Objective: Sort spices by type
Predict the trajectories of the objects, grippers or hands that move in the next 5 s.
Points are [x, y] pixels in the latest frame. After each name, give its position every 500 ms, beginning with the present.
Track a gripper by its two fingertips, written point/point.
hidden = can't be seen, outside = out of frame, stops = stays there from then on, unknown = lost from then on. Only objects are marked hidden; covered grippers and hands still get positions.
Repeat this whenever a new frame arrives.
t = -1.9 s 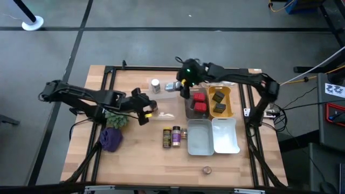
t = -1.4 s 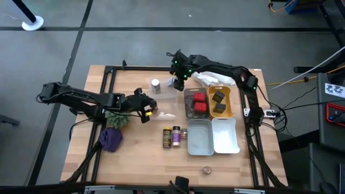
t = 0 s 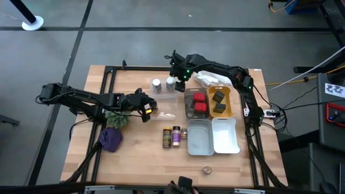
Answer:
yellow-capped spice jar: [167, 137] [167, 137] [167, 137] [167, 137] [167, 137] [167, 137] [166, 135] [166, 136] [170, 136] [173, 135] [177, 134]
robot's left gripper: [154, 100]/[157, 108] [158, 101]/[160, 110] [154, 112]/[157, 119] [154, 129]/[158, 134] [160, 134]/[165, 138] [164, 134]/[169, 138] [163, 135]/[169, 138] [163, 137]/[167, 141] [162, 137]/[166, 141] [167, 136]/[170, 140] [180, 129]/[181, 135]
robot's right gripper: [177, 87]/[180, 80] [183, 85]/[185, 77] [189, 92]/[191, 83] [199, 97]/[201, 86] [216, 106]/[219, 96] [218, 115]/[221, 106] [214, 124]/[217, 115] [208, 129]/[211, 120] [206, 133]/[208, 124] [204, 136]/[206, 127] [203, 135]/[205, 127]

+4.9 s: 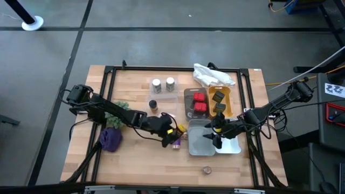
yellow-capped spice jar: [176, 134] [178, 131] [181, 128] [182, 127] [183, 125] [183, 126] [182, 128] [184, 129] [194, 127] [210, 123] [220, 126]
robot's left gripper: [177, 132]/[179, 138] [184, 124]/[185, 131] [184, 124]/[184, 131] [185, 123]/[185, 131] [186, 120]/[187, 128] [186, 121]/[187, 130] [186, 122]/[186, 130] [186, 124]/[186, 134] stops
robot's right gripper: [203, 136]/[205, 127] [198, 131]/[199, 122] [196, 132]/[197, 122] [193, 127]/[195, 118] [190, 129]/[190, 118] [184, 128]/[185, 117] [181, 132]/[180, 122] [181, 133]/[180, 123] [191, 130]/[190, 121] [209, 124]/[208, 116] [216, 127]/[217, 119]

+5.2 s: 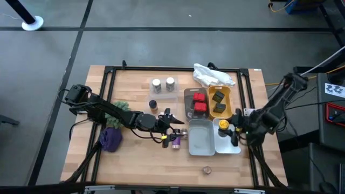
white plastic tray: [226, 136] [226, 136] [227, 136] [228, 138] [229, 140] [229, 140] [230, 141] stops
robot's left gripper: [184, 124]/[184, 135] [184, 124]/[184, 135] [184, 124]/[184, 135] [184, 124]/[184, 134] [184, 124]/[184, 134] [184, 124]/[184, 134] [184, 124]/[184, 134] [184, 124]/[184, 134] [178, 120]/[178, 131] [154, 111]/[155, 121] [144, 104]/[146, 113]
robot's right gripper: [218, 129]/[220, 122] [218, 126]/[221, 119] [217, 126]/[220, 120] [218, 132]/[221, 125] [220, 135]/[222, 128] [220, 136]/[222, 129] [223, 138]/[225, 131] stops

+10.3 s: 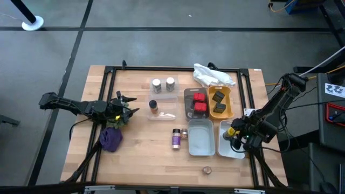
robot's right gripper: [225, 138]/[231, 127] [226, 138]/[232, 126] [221, 142]/[224, 129] [221, 150]/[221, 137] [214, 161]/[215, 147] [211, 169]/[210, 155] [207, 177]/[205, 163] [205, 178]/[207, 162] [206, 179]/[210, 164] [206, 177]/[209, 162] [206, 176]/[210, 161]

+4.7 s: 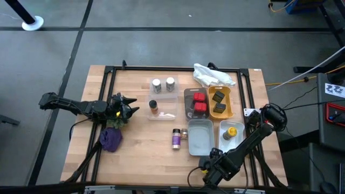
robot's right gripper: [206, 176]/[209, 162] [206, 176]/[210, 161] [207, 173]/[209, 164] [207, 176]/[208, 169] [208, 173]/[210, 166] [208, 155]/[209, 148] [200, 138]/[199, 131] [200, 135]/[199, 128] [199, 135]/[198, 129] [199, 136]/[198, 128] [201, 136]/[200, 127]

